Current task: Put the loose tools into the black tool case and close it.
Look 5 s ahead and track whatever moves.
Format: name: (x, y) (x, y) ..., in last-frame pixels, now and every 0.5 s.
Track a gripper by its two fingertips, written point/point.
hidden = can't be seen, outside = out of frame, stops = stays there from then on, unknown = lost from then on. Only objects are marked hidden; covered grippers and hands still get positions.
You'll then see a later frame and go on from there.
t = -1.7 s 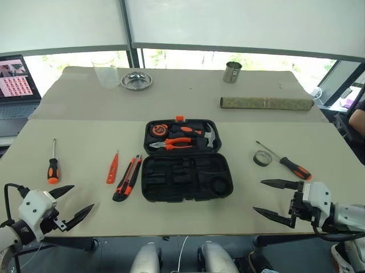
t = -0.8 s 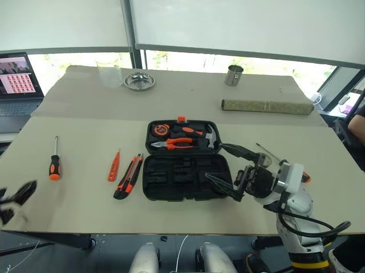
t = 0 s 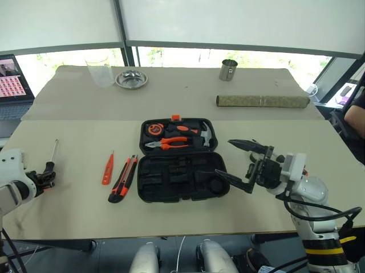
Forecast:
black and orange screwdriver: (50, 165) (108, 163) (165, 161) (176, 159) (178, 158) (182, 159) (179, 160) (177, 161) (176, 161) stops
black and orange screwdriver: (285, 162) (286, 162) (288, 162) (288, 162) (290, 163) (292, 164) (291, 163) (289, 162) (289, 157) (258, 149) (203, 154)
orange and black utility knife: (124, 179) (125, 179) (127, 178) (128, 177) (130, 177) (132, 176) (131, 177) (128, 179) stops
roll of black tape: (259, 158) (260, 158) (262, 158) (263, 158) (265, 158) (267, 159) (265, 158) (263, 157) stops
left gripper: (46, 173)/(55, 175) (101, 166)/(105, 170) (157, 158)/(155, 164) (179, 148)/(174, 157) (188, 146)/(183, 155) (188, 157)/(186, 161) (170, 144)/(168, 163) (156, 148)/(156, 176) (152, 156)/(154, 186) (139, 160)/(145, 188) (125, 166)/(133, 193)
right gripper: (228, 141)/(214, 169) (239, 154)/(226, 182) (251, 167)/(238, 195) (252, 171)/(238, 198) (250, 172)/(236, 199) (255, 171)/(238, 196) (309, 185)/(284, 201) (319, 173)/(298, 186) (304, 155)/(292, 166) (265, 149)/(262, 155) (211, 150)/(213, 158)

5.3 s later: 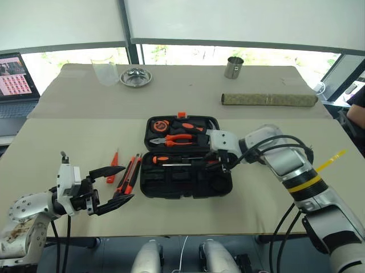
black and orange screwdriver: (176, 160) (176, 160) (176, 160) (174, 160) (173, 160) (173, 159) (172, 160) (169, 160) (168, 161) (169, 161) (172, 161)
black and orange screwdriver: (196, 165) (193, 164) (193, 164) (191, 164) (190, 165) (190, 164) (189, 164) (186, 164) (185, 165) (187, 165) (190, 165)
orange voltage tester pen: (113, 167) (112, 167) (112, 167) (111, 168) (109, 169) (110, 167) (108, 168) (106, 170) (104, 171) (104, 171) (107, 170)
orange and black utility knife: (128, 177) (127, 177) (127, 177) (126, 178) (124, 179) (125, 178) (123, 179) (121, 180) (119, 181) (120, 181) (123, 181)
black tool case: (185, 158) (185, 158) (185, 158) (183, 158) (181, 158) (181, 158) (180, 158) (177, 158) (176, 159) (177, 159) (180, 159)
left gripper: (126, 168)/(135, 195) (127, 165)/(135, 192) (126, 166)/(135, 193) (116, 171)/(127, 196) (79, 178)/(96, 197) (79, 179)/(96, 199) (117, 170)/(128, 192) (118, 171)/(129, 192) (117, 173)/(128, 194) (116, 172)/(127, 192) (31, 210)/(56, 219)
right gripper: (204, 159)/(206, 168) (201, 157)/(204, 171) (183, 158)/(184, 162) (183, 156)/(184, 160) (197, 147)/(196, 156) (217, 155)/(214, 173) (184, 160)/(185, 164) (179, 160)/(180, 163) (177, 155)/(177, 159) (182, 140)/(181, 147) (234, 158)/(231, 186)

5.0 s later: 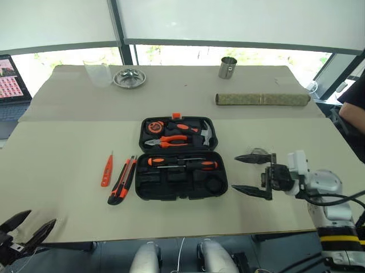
black and orange screwdriver: (172, 161) (173, 160) (176, 160) (178, 159) (179, 159) (178, 159) stops
orange voltage tester pen: (107, 170) (109, 168) (112, 167) (125, 157) (155, 165) (161, 167) (166, 169) stops
orange and black utility knife: (123, 181) (124, 179) (127, 178) stops
left gripper: (31, 210)/(56, 219) (81, 165)/(103, 169) (106, 169)/(116, 171) (120, 159)/(124, 164) (145, 161)/(146, 170) (160, 160)/(160, 170) (175, 158)/(174, 170) (169, 164)/(170, 171) (169, 168)/(170, 173) (172, 169)/(173, 173) (171, 165)/(171, 170)
right gripper: (234, 158)/(231, 186) (230, 152)/(226, 186) (227, 150)/(222, 181) (237, 154)/(232, 185) (242, 157)/(235, 187) (240, 156)/(232, 186) (238, 155)/(230, 185) (238, 156)/(229, 185) (240, 158)/(230, 187) stops

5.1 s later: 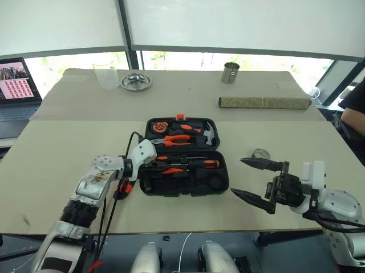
orange and black utility knife: (128, 177) (127, 177) (127, 178) (126, 179) (122, 176) (129, 176) (173, 182) (176, 185) stops
left gripper: (170, 164)/(170, 169) (152, 168)/(158, 174) (130, 172)/(144, 180) (118, 177)/(137, 185) (116, 175)/(129, 184) (123, 175)/(130, 184) (160, 180)/(162, 190) (166, 178)/(169, 193) (175, 179)/(176, 188) (182, 180)/(181, 184) (163, 167)/(164, 179)
right gripper: (240, 159)/(230, 189) (239, 158)/(230, 188) (239, 156)/(230, 188) (237, 154)/(228, 187) (238, 156)/(230, 189) (242, 160)/(234, 192) (250, 171)/(242, 201) (252, 171)/(242, 201) (251, 169)/(240, 198) (250, 167)/(238, 195) (271, 166)/(256, 189)

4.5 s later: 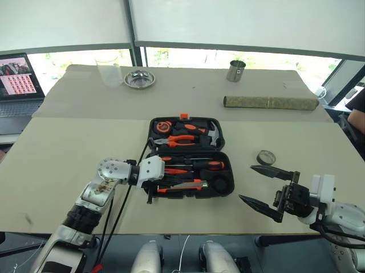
black and orange screwdriver: (179, 159) (177, 160) (175, 160) (174, 160) (178, 160) (177, 160) (179, 160) (178, 160) (178, 160) (178, 161) (178, 176)
black and orange screwdriver: (197, 165) (195, 165) (192, 165) (192, 165) (196, 166) (195, 165) (198, 165) (196, 165) (196, 166) (196, 167) (196, 184)
orange voltage tester pen: (169, 171) (168, 172) (166, 172) (165, 173) (168, 173) (167, 173) (169, 172) (169, 172) (168, 172) (168, 173) (166, 189)
orange and black utility knife: (177, 186) (176, 186) (175, 186) (174, 186) (177, 187) (176, 187) (178, 186) (177, 187) (177, 187) (176, 188) (175, 206)
roll of black tape: (266, 158) (263, 157) (260, 156) (259, 155) (262, 154) (240, 156) (220, 182) (221, 182) (220, 184) (218, 186) (221, 207)
black tool case: (188, 159) (186, 159) (184, 159) (183, 159) (187, 159) (186, 159) (188, 159) (187, 159) (186, 159) (186, 160) (186, 176)
left gripper: (182, 180)/(181, 184) (163, 167)/(164, 179) (143, 154)/(146, 174) (137, 143)/(142, 168) (145, 149)/(149, 176) (144, 154)/(148, 182) (145, 162)/(147, 191) (137, 159)/(142, 182) (120, 146)/(129, 153) (147, 154)/(149, 156) (145, 169)/(147, 172)
right gripper: (250, 167)/(238, 195) (271, 166)/(256, 189) (291, 165)/(274, 184) (287, 147)/(273, 164) (258, 151)/(255, 158) (239, 156)/(236, 163) (219, 183)/(216, 192) (224, 174)/(222, 181) (231, 152)/(230, 157) (219, 152)/(218, 155) (224, 170)/(224, 173)

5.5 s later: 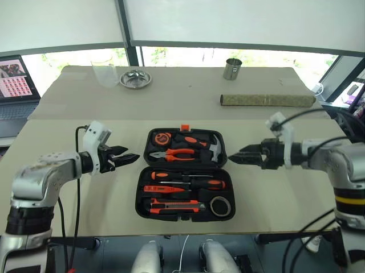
black and orange screwdriver: (177, 176) (177, 176) (177, 176) (178, 165) (177, 165) hidden hidden hidden hidden hidden hidden
black and orange screwdriver: (196, 184) (196, 184) (196, 184) (197, 170) (196, 169) hidden hidden hidden hidden hidden hidden
orange voltage tester pen: (165, 189) (165, 189) (166, 189) (168, 178) (169, 178) hidden hidden hidden hidden hidden hidden
orange and black utility knife: (175, 206) (175, 206) (175, 206) (178, 193) (179, 192) hidden hidden hidden hidden hidden hidden
roll of black tape: (220, 207) (220, 207) (220, 207) (221, 189) (222, 185) hidden hidden hidden hidden hidden hidden
black tool case: (185, 176) (185, 176) (185, 175) (187, 160) (189, 170) (190, 179) (186, 178) (186, 175) (184, 171) stops
left gripper: (128, 149)/(140, 156) (151, 152)/(153, 155) (149, 151)/(152, 154) (144, 144)/(148, 146) (138, 156)/(143, 162) (128, 161)/(133, 168) (145, 156)/(146, 161) (159, 155)/(160, 159) (173, 152)/(174, 156) (182, 151)/(184, 154) (184, 151)/(186, 154)
right gripper: (238, 150)/(228, 158) (220, 150)/(217, 153) (223, 151)/(220, 155) (225, 139)/(222, 142) (232, 148)/(225, 152) (250, 168)/(245, 177) (220, 204)/(218, 207) (215, 197)/(214, 201) (213, 195)/(212, 198) (211, 191)/(210, 193) (209, 187)/(208, 190)

